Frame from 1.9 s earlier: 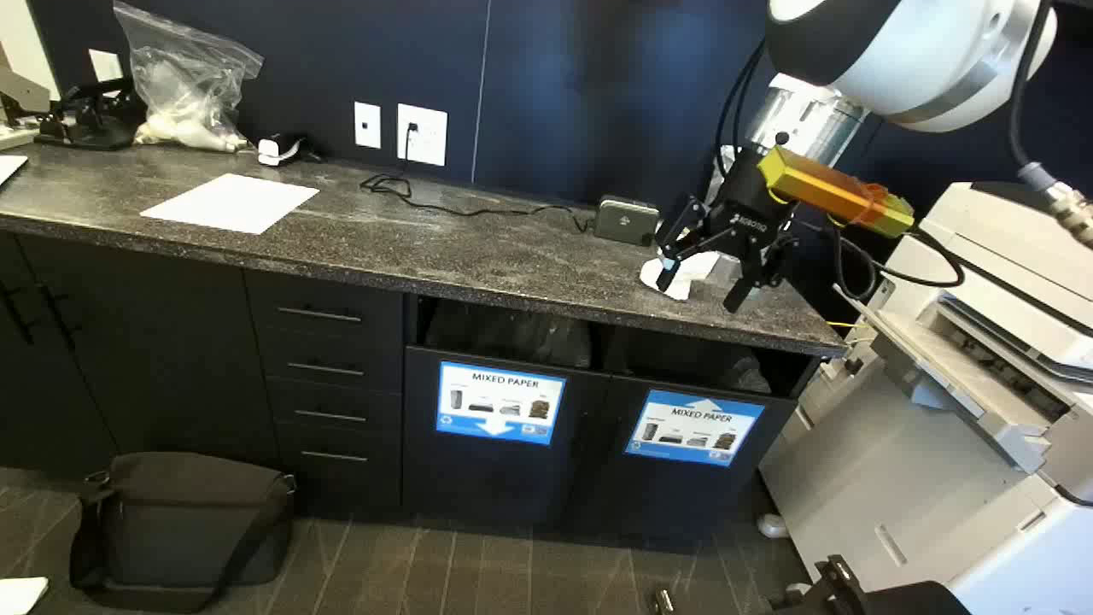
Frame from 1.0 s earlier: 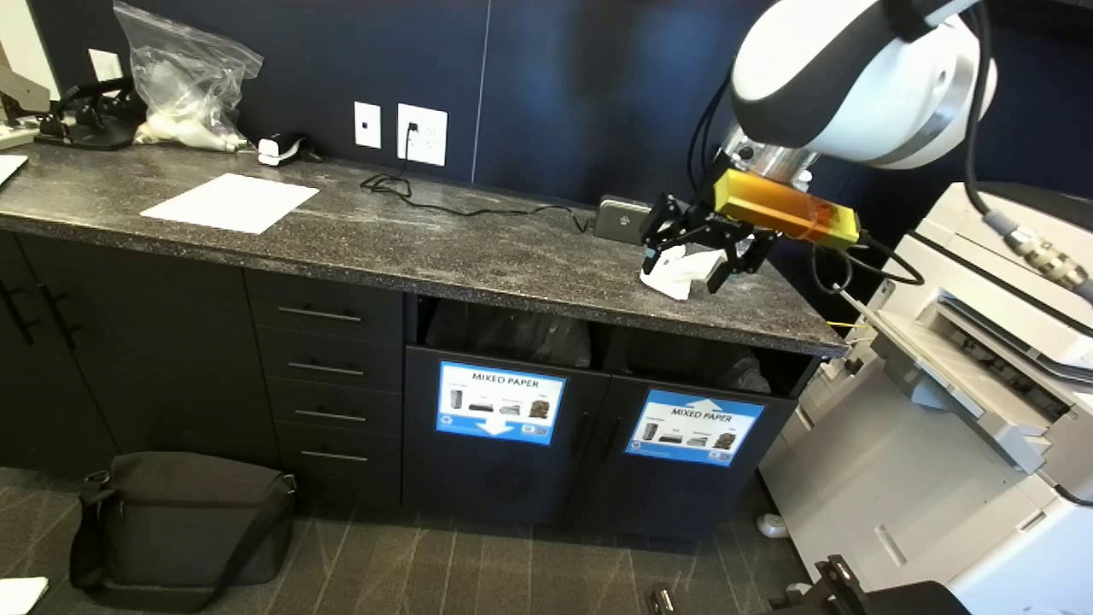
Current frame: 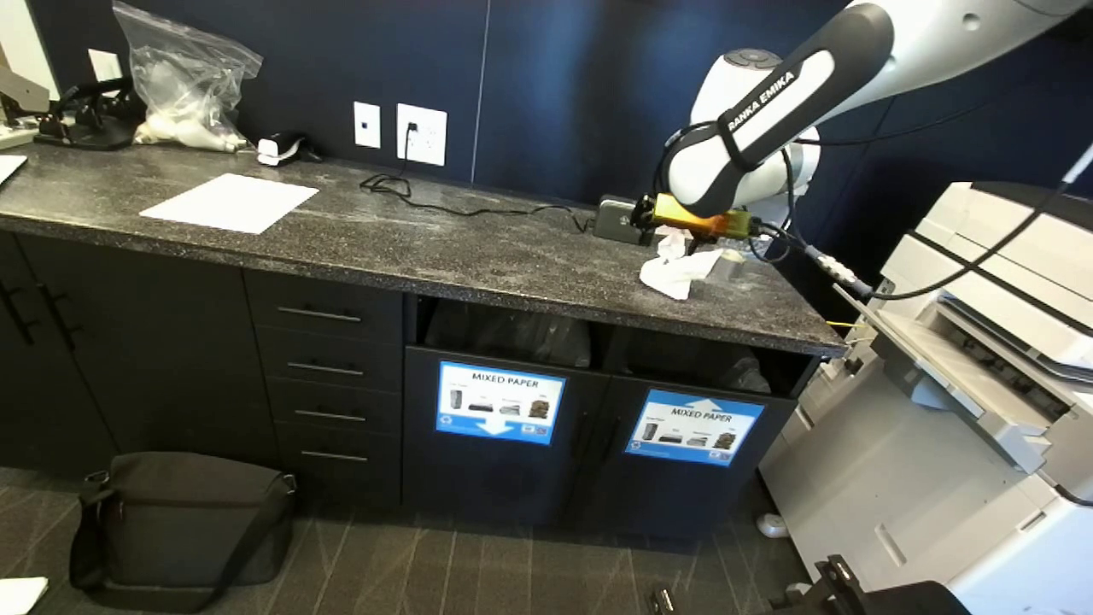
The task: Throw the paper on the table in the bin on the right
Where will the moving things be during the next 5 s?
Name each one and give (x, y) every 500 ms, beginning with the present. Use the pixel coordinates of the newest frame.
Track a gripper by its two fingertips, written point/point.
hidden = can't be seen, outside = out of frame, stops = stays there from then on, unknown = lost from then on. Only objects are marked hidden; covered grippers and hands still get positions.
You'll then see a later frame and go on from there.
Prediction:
crumpled white paper: (676, 270) (676, 270) (676, 270) (677, 271) (676, 274) (670, 277) (667, 278) (666, 279) (666, 284) (668, 290) (671, 294)
gripper: (689, 252)/(643, 242) (678, 226)/(635, 230) (689, 235)/(651, 247) (705, 256)/(668, 267) (695, 268)/(659, 275) (686, 280)/(651, 286) (683, 282)/(648, 288) (682, 281)/(648, 287) (674, 285)/(659, 288) (678, 299)/(671, 300) (682, 305)/(675, 306)

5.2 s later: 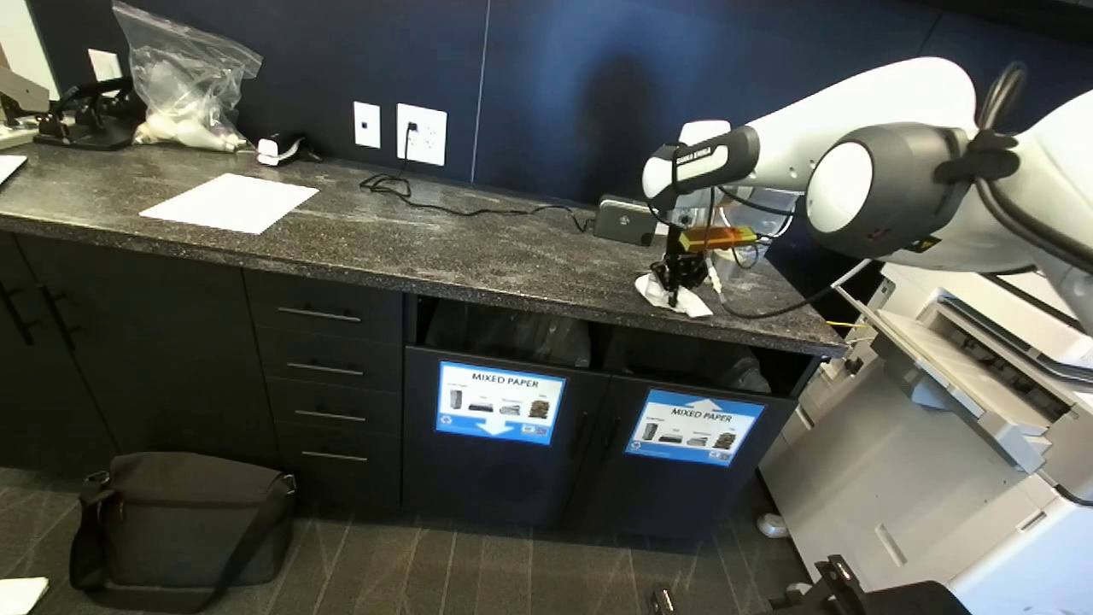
crumpled white paper: (671, 294) (673, 299) (679, 314) (692, 340) (706, 372) (694, 385) (687, 395) (680, 395) (668, 391) (662, 377) (657, 359)
gripper: (681, 305)/(674, 306) (682, 310)/(675, 310) (685, 324)/(678, 324) (698, 350)/(691, 350) (716, 386)/(707, 387) (702, 405)/(695, 407) (690, 412)/(683, 415) (681, 410)/(675, 412) (672, 412)/(665, 412) (665, 392)/(658, 390) (663, 374)/(656, 371)

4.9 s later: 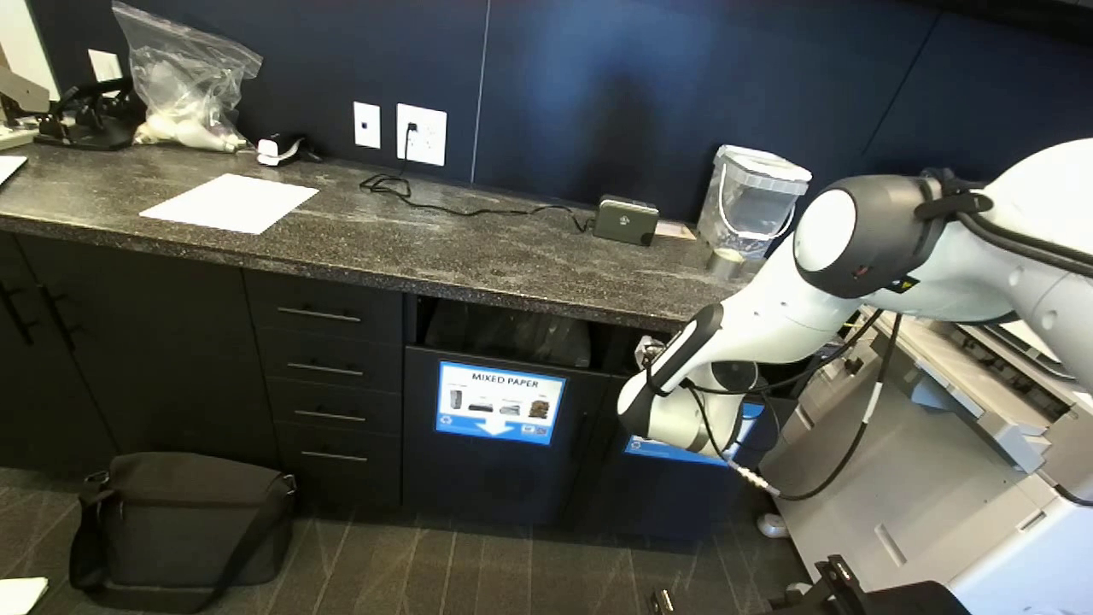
gripper: (664, 374)/(657, 371) (662, 373)/(657, 369) (663, 357)/(657, 353) (663, 352)/(658, 349) (663, 356)/(658, 353) (662, 362)/(656, 359) (664, 366)/(652, 360) (672, 372)/(643, 356) (671, 377)/(637, 365) stops

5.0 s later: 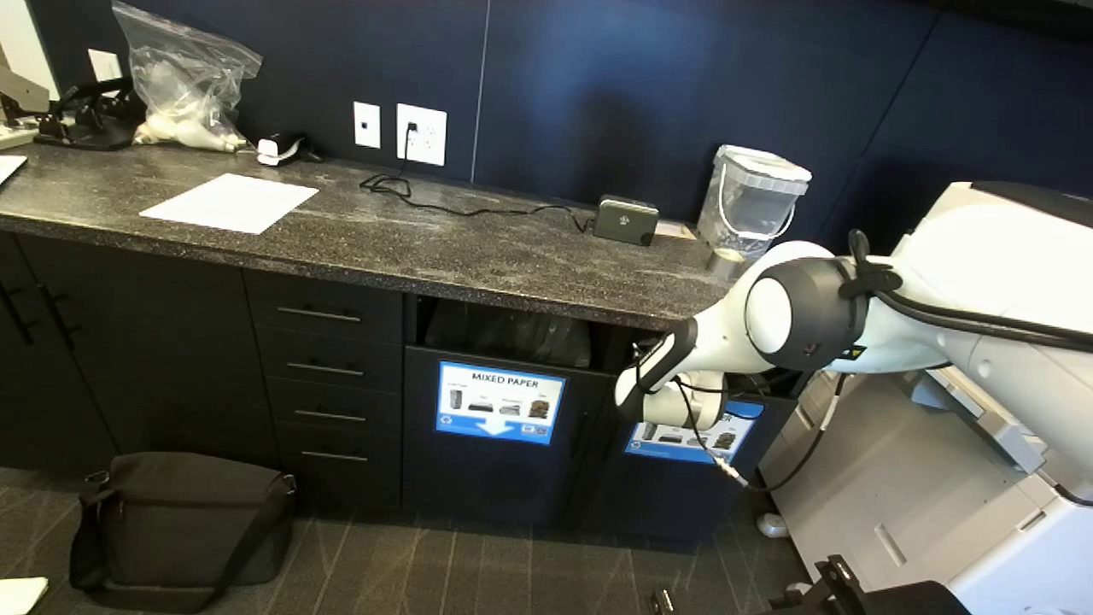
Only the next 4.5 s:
gripper: (670, 368)/(635, 361) (674, 360)/(639, 355) (685, 366)/(649, 362) (688, 373)/(651, 371) (687, 377)/(651, 377) (692, 357)/(655, 355) (705, 355)/(667, 353) (723, 331)/(680, 334) (747, 313)/(700, 319) (793, 318)/(741, 325)

